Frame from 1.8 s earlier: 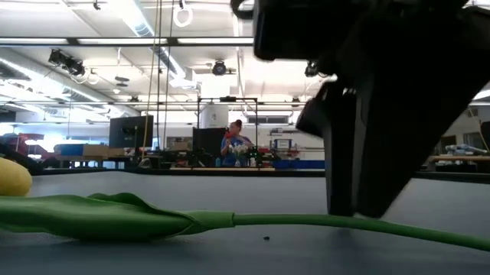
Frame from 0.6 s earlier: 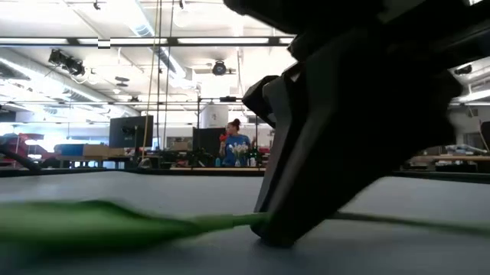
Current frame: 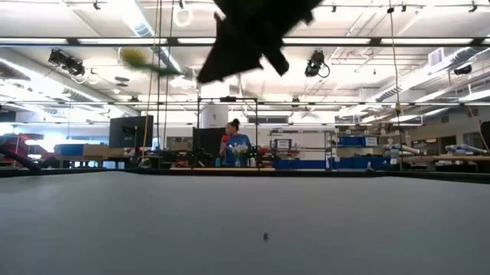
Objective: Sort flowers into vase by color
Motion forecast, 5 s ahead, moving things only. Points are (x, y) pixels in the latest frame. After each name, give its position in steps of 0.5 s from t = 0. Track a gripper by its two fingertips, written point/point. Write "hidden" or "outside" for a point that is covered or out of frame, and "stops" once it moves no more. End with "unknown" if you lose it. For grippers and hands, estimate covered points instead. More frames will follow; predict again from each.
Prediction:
yellow tulip with green stem: (167, 69) (238, 12) (245, 12) (252, 12) (260, 12) (242, 8) hidden hidden hidden hidden hidden
robot's right gripper: (202, 83)/(203, 84) (225, 2)/(225, 2) outside outside outside outside outside outside outside outside outside

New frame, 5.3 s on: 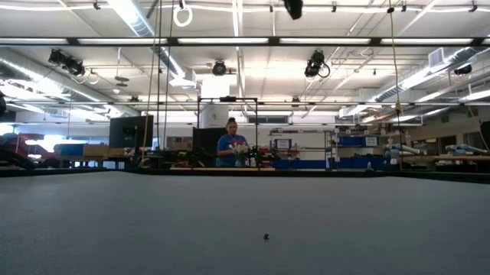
yellow tulip with green stem: (153, 6) (128, 9) hidden hidden hidden (25, 12) hidden hidden hidden hidden hidden

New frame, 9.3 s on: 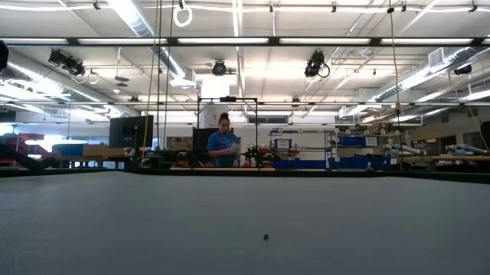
robot's left gripper: outside outside outside outside outside outside outside (135, 4)/(135, 4) (136, 22)/(136, 22) (124, 23)/(124, 23) (130, 40)/(130, 40)
robot's right gripper: outside outside outside outside outside outside outside outside (345, 8)/(344, 10) (365, 37)/(365, 38) (367, 57)/(367, 58)

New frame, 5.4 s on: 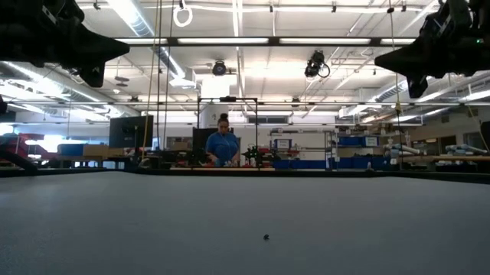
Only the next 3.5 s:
robot's left gripper: (129, 49)/(129, 49) (131, 63)/(131, 63) (128, 65)/(128, 65) (125, 67)/(124, 65) stops
robot's right gripper: (373, 63)/(373, 64) (371, 83)/(371, 83) stops

